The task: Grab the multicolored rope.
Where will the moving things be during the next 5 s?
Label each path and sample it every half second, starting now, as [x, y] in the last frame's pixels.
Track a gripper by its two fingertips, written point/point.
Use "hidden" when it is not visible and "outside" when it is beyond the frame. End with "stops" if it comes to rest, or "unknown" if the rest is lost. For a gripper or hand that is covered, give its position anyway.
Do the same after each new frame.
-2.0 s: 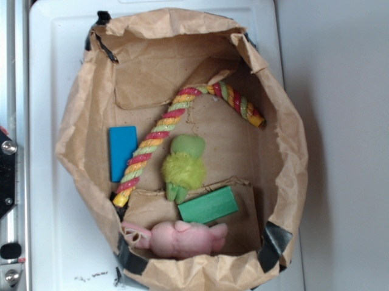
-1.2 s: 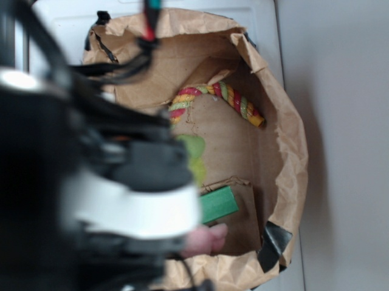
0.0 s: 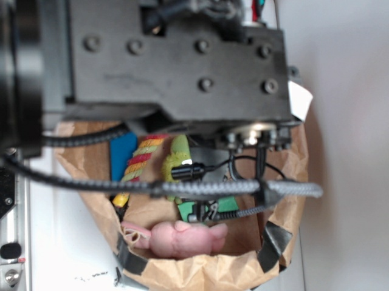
black robot gripper: [198, 109]/[204, 167] [215, 112]/[225, 167] [232, 116]/[246, 168] [253, 119]/[272, 169] [250, 118]/[270, 165] [237, 116]/[256, 161] [209, 105]/[235, 142] [198, 94]/[225, 131] [183, 91]/[208, 126] [155, 99]/[182, 132] [163, 102]/[191, 131]

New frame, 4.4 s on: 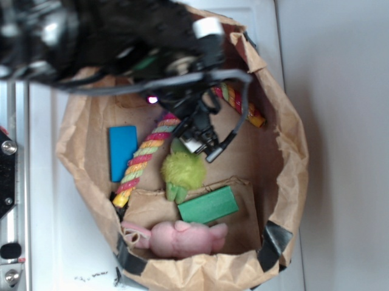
multicolored twisted rope: [179, 123] [179, 123] [179, 123] [180, 124] [180, 124] [181, 124] [181, 124] [181, 124] [181, 125] [180, 127] [174, 136]
green fuzzy plush toy: [184, 167] [184, 167] [184, 167] [184, 167] [184, 167] [184, 167] [184, 167] [183, 168] [177, 172] [173, 174] [168, 177]
black robot gripper: [153, 99]/[180, 132] [162, 101]/[189, 131] [177, 95]/[207, 123] [192, 91]/[221, 117] [193, 90]/[219, 115] [184, 93]/[209, 119] [171, 99]/[196, 123] [164, 100]/[191, 123] [161, 107]/[186, 130] [165, 115]/[181, 131] [163, 123]/[176, 136]

